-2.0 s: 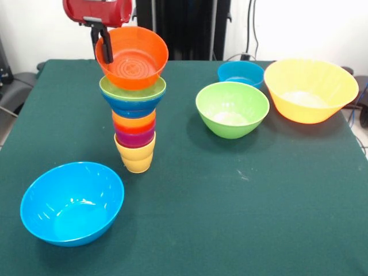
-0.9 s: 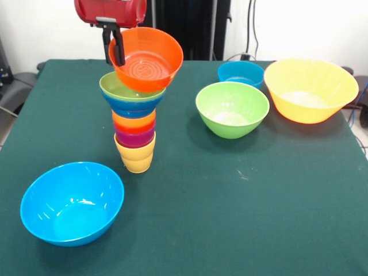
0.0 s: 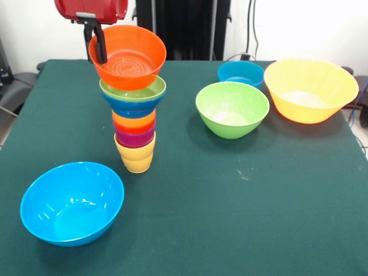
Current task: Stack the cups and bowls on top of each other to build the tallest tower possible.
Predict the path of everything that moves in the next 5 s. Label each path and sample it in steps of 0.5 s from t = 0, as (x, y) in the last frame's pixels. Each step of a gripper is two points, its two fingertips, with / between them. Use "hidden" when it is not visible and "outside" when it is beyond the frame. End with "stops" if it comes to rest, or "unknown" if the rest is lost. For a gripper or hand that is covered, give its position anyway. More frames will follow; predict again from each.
orange bowl: (127, 57) (128, 64) (126, 70) (125, 72) (125, 71) (130, 70) (137, 70) (137, 70) (135, 70) (134, 71) (131, 74)
gripper: (100, 63)/(100, 63) (99, 71)/(99, 71) (96, 77)/(96, 77) (95, 78)/(95, 78) (95, 76)/(95, 76) (103, 75)/(103, 75) (111, 75)/(111, 75) (111, 75)/(111, 75) (110, 75)/(110, 75) (113, 75)/(106, 75) (120, 76)/(98, 75)

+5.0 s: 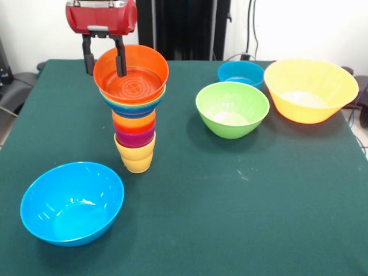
orange bowl: (131, 74) (131, 74) (131, 74) (131, 72) (131, 63) (137, 52) (127, 56) stops
small green bowl: (133, 91) (133, 91) (133, 91) (133, 89) (133, 79) (141, 67) (147, 69) (165, 72) (172, 74) stops
small dark blue bowl: (133, 101) (133, 101) (133, 101) (133, 99) (133, 88) (142, 73) (149, 73) (162, 76) (167, 77) stops
orange cup: (134, 122) (134, 122) (134, 122) (134, 121) (134, 112) (140, 97) (135, 100) stops
red cup: (135, 130) (135, 130) (135, 130) (134, 129) (135, 120) (140, 104) (136, 105) stops
purple cup: (135, 139) (135, 139) (135, 139) (135, 138) (135, 130) (140, 113) (137, 110) stops
yellow cup: (136, 153) (136, 153) (136, 153) (136, 152) (135, 147) (140, 133) (143, 125) stops
gripper: (120, 76)/(98, 75) (119, 75)/(97, 74) (114, 65)/(91, 64) (116, 57)/(94, 54) (124, 55)/(103, 52) (127, 56)/(106, 53) (125, 63)/(100, 60) (138, 67)/(111, 65) (139, 49)/(112, 46) outside outside

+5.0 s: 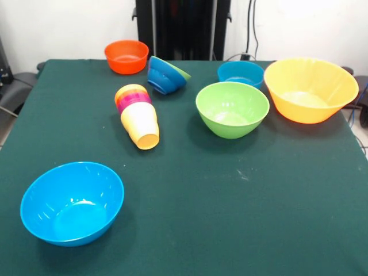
orange cup: (133, 100) (133, 100) (133, 100) (133, 100) (133, 100) (131, 100) (127, 102) (120, 104) (117, 106) stops
red cup: (134, 106) (134, 106) (134, 106) (134, 106) (134, 106) (132, 106) (127, 108) (121, 111) (118, 112) stops
purple cup: (136, 111) (136, 111) (136, 111) (136, 111) (136, 111) (134, 112) (129, 114) (122, 116) (119, 118) stops
yellow cup: (141, 125) (141, 125) (141, 125) (141, 125) (141, 125) (138, 126) (132, 128) (124, 131) (121, 133) (119, 134) (117, 134)
gripper: outside (142, 33)/(117, 28) (142, 54)/(119, 50) (154, 75)/(132, 72) (170, 91)/(150, 90) (161, 97)/(142, 95) (136, 104)/(117, 102) (132, 107)/(113, 105) (131, 108)/(111, 105) (129, 108)/(110, 106) (127, 110)/(108, 107)

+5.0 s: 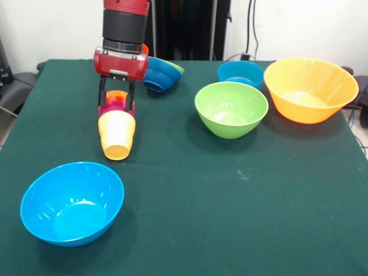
orange cup: (116, 106) (116, 107) (114, 106) (112, 106) (108, 106) (100, 104) stops
red cup: (116, 113) (115, 114) (113, 113) (112, 113) (108, 113) (100, 113) stops
purple cup: (117, 120) (115, 120) (114, 119) (112, 119) (108, 119) (100, 120) stops
yellow cup: (117, 135) (114, 135) (114, 134) (113, 134) (109, 134) (101, 136) stops
gripper: (127, 110)/(108, 107) (124, 110)/(106, 106) (124, 100)/(107, 95) (131, 100)/(113, 95) (129, 105)/(111, 100) (110, 109)/(92, 104) (110, 109)/(92, 103) (119, 102)/(101, 96) (122, 90)/(104, 83) (135, 83)/(118, 76) (161, 95)/(144, 90)

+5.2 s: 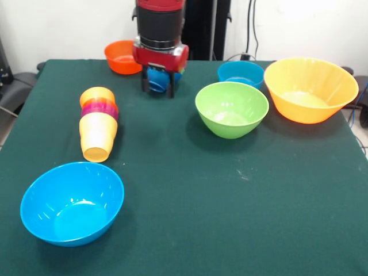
gripper: (169, 98)/(151, 93) (189, 99)/(172, 95) (220, 102)/(202, 99) (243, 106)/(226, 104) (244, 116)/(229, 115) (238, 108)/(222, 108) (204, 88)/(184, 86) (177, 90)/(156, 86) (159, 94)/(139, 90) (147, 93)/(129, 88) (131, 93)/(113, 88)

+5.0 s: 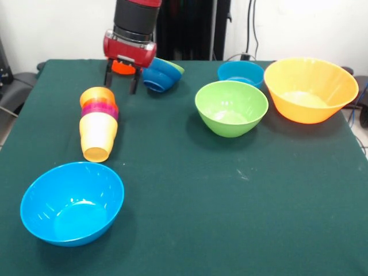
orange cup: (98, 104) (98, 104) (98, 104) (98, 103) (98, 101) (112, 106) (118, 108) (119, 109) (120, 108) (110, 107) (102, 107)
red cup: (99, 114) (99, 114) (99, 114) (99, 114) (98, 114) (110, 115) (116, 116) (117, 116) (116, 121) (105, 130) (97, 137)
purple cup: (99, 121) (99, 121) (99, 121) (99, 121) (99, 122) (109, 123) (114, 124) (115, 124) (113, 129) (104, 140) (97, 147)
yellow cup: (98, 136) (98, 136) (98, 136) (98, 139) (99, 143) (104, 143) (108, 143) (108, 143) (105, 148) (99, 155) (95, 160)
large blue bowl: (72, 204) (72, 204) (72, 204) (72, 204) (72, 204) (72, 204) (72, 204) (72, 204) (72, 204) (70, 207) (67, 210)
gripper: (127, 93)/(109, 88) (120, 93)/(104, 87) (119, 98)/(102, 94) (119, 99)/(100, 97) (122, 95)/(102, 93) (141, 101)/(120, 102) (147, 115)/(127, 116) (146, 122)/(125, 123) (143, 120)/(121, 121) (138, 115)/(113, 116) (114, 125)/(89, 124)

